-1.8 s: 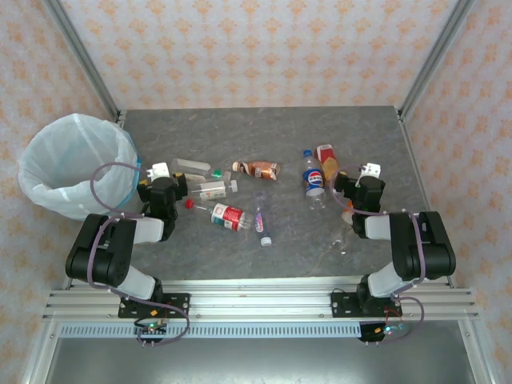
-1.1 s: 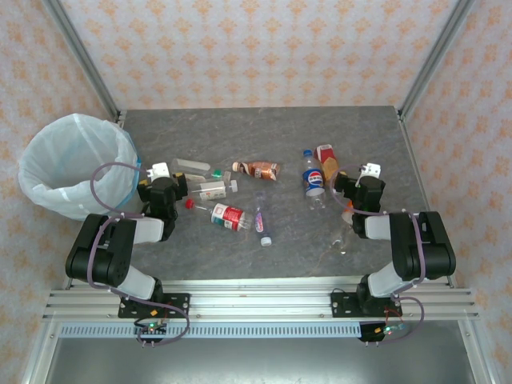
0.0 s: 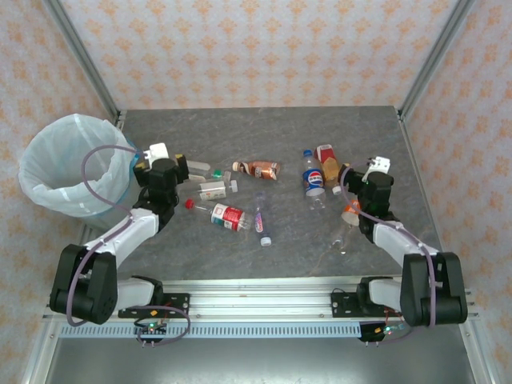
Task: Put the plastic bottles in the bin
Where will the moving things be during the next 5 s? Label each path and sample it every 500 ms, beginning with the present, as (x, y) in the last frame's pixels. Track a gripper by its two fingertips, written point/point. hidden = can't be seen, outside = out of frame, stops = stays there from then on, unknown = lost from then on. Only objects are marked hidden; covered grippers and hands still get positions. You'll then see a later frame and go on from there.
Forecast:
clear bottle with red cap and red label: (222, 215) (222, 215) (222, 215) (223, 215) (224, 213) (223, 214) (211, 222) (195, 206) (180, 173) (137, 145) (75, 121)
robot's left gripper: (144, 164)/(175, 157) (155, 177)/(182, 162) (171, 213)/(194, 193) (192, 227)/(214, 207) (208, 222)/(228, 201) (216, 221)/(232, 205) (200, 237)/(219, 223) (196, 233)/(211, 224) (173, 198)/(190, 191) (143, 141)/(163, 131) (74, 130)/(93, 115)
robot's right gripper: (349, 166)/(376, 172) (347, 161)/(370, 172) (343, 161)/(364, 173) (336, 164)/(356, 175) (338, 166)/(358, 176) (337, 168)/(357, 178) (335, 170)/(355, 181) (328, 168)/(348, 177) (296, 165)/(319, 166) (293, 144)/(313, 147) (297, 146)/(318, 148)

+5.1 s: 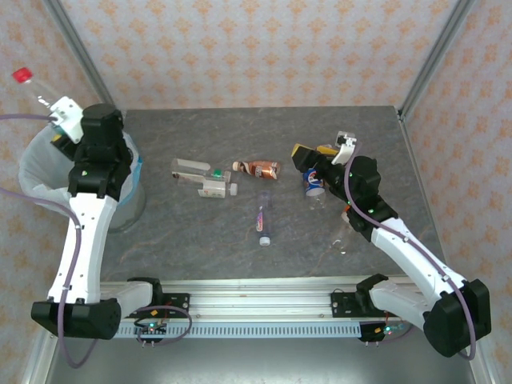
clear bottle with red cap and red label: (62, 116) hidden hidden hidden (90, 176) stops
slim bottle with purple label: (265, 218) (265, 218) (265, 218) (265, 218) (265, 218) (266, 218) (267, 218) (271, 217) (273, 214) (264, 204) (243, 192)
robot's left gripper: (60, 136)/(78, 120) (48, 163)/(63, 144) (60, 172)/(79, 146) (91, 147)/(116, 122) (167, 146)/(192, 132) (176, 162)/(199, 148) (175, 164)/(199, 149) (174, 171)/(197, 155) (179, 175)/(202, 159) (190, 170)/(212, 155) (212, 170)/(232, 158)
robot's right gripper: (297, 146)/(318, 148) (300, 144)/(322, 147) (301, 146)/(324, 150) (303, 157)/(326, 163) (275, 193)/(300, 197) (258, 218)/(285, 218) (257, 222)/(280, 221) (266, 225)/(283, 223) (267, 222)/(281, 221) (260, 214)/(274, 213) (234, 201)/(246, 198)

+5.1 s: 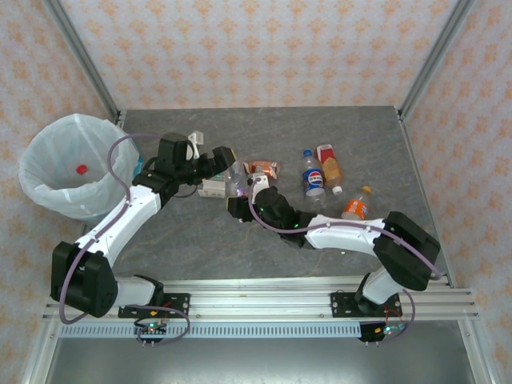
slim bottle with purple label: (238, 190) (233, 183) (229, 180) (225, 177) (215, 170) (199, 157) (172, 142) (138, 133) hidden (92, 162) hidden
robot's left gripper: (214, 169)/(234, 158) (225, 169)/(239, 162) (225, 167)/(236, 162) (218, 160)/(230, 155) (206, 155)/(219, 149) (187, 141)/(203, 136) (156, 119)/(175, 114) (98, 108)/(120, 100) (43, 118)/(64, 104) (38, 143)/(53, 125) (64, 152)/(79, 136)
robot's right gripper: (230, 199)/(242, 196) (221, 192)/(232, 188) (220, 191)/(231, 187) (224, 189)/(245, 183) (253, 184)/(279, 184) (254, 186)/(281, 186) (253, 182)/(280, 181) (251, 180)/(278, 180) (246, 178)/(274, 177) stops

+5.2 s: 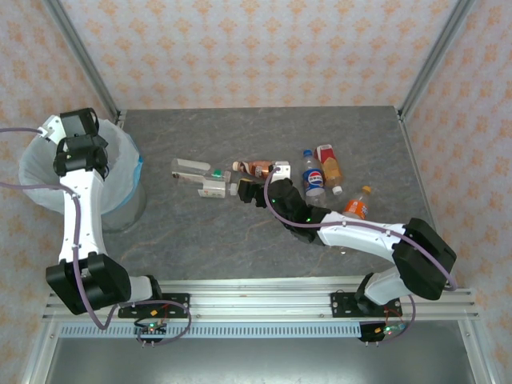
bottle with orange cap and orange label: (350, 220) (350, 220) (350, 220) (350, 220) (350, 220) (350, 220) (350, 220) (351, 220) (355, 213) (357, 193) (323, 166)
robot's left gripper: (69, 157)/(84, 140) (67, 172)/(87, 144) (71, 165)/(92, 136) (113, 136)/(139, 115) (168, 134)/(193, 124) (170, 135)/(196, 127) (176, 138)/(202, 130) (176, 138)/(202, 130) (179, 139)/(205, 132) (183, 143)/(208, 134) (196, 146)/(219, 139)
robot's right gripper: (245, 180)/(272, 179) (248, 184)/(275, 183) (252, 184)/(279, 184) (265, 184)/(293, 185) (317, 195)/(347, 202) (336, 222)/(363, 237) (332, 228)/(356, 241) (332, 231)/(352, 243) (336, 226)/(352, 237) (339, 209)/(354, 220) (308, 190)/(324, 194)

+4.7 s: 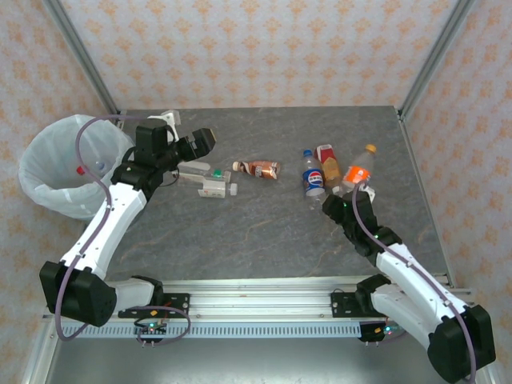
bottle with orange cap and orange label: (354, 182) (302, 155) (255, 152) (239, 148) (234, 146) (218, 140) (170, 134) (85, 126) hidden hidden (94, 164)
robot's left gripper: (185, 144)/(210, 136) (206, 146)/(228, 141) (230, 149)/(248, 143) (235, 146)/(249, 141) (236, 145)/(248, 141) (213, 133)/(230, 129) (154, 125)/(178, 119) (68, 116)/(94, 100) (42, 139)/(61, 117) (66, 149)/(88, 120) (87, 137)/(111, 110)
robot's right gripper: (331, 200)/(347, 209) (287, 185)/(303, 186) (243, 188)/(257, 182) (229, 185)/(242, 178) (228, 184)/(244, 175) (238, 172)/(263, 165) (276, 170)/(303, 176) (279, 169)/(306, 177) (281, 170)/(308, 179) (286, 171)/(312, 181) (288, 171)/(314, 180)

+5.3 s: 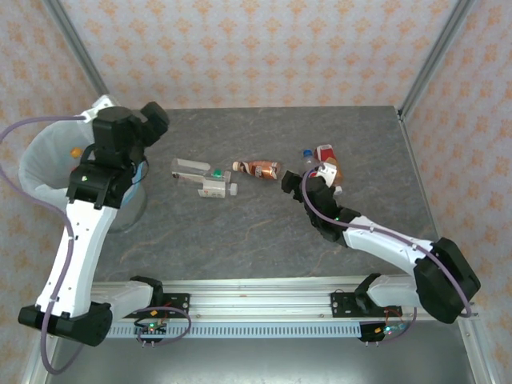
clear square bottle with white cap: (208, 188) (208, 188) (208, 188) (208, 188) (205, 189) (200, 189) (197, 183) (195, 169) (185, 142) (154, 121) (88, 108)
clear square bottle with green neck: (198, 170) (198, 170) (198, 170) (198, 170) (198, 170) (201, 166) (206, 163) (211, 164) stops
robot's left gripper: (126, 133)/(153, 110) (185, 153)/(209, 133) (202, 190)/(218, 165) (208, 199)/(224, 177) (207, 205)/(223, 185) (206, 202)/(217, 192) (199, 202)/(210, 194) (198, 187)/(211, 181) (194, 157)/(208, 154) (158, 132)/(174, 128) (83, 134)/(99, 124)
robot's right gripper: (292, 173)/(318, 182) (296, 172)/(322, 181) (284, 176)/(310, 179) (275, 181)/(300, 181) (272, 182)/(296, 182) (271, 182)/(295, 182) (269, 181)/(294, 180) (268, 181)/(292, 179) (259, 181)/(283, 175) (259, 182)/(284, 176) (255, 179)/(280, 172)

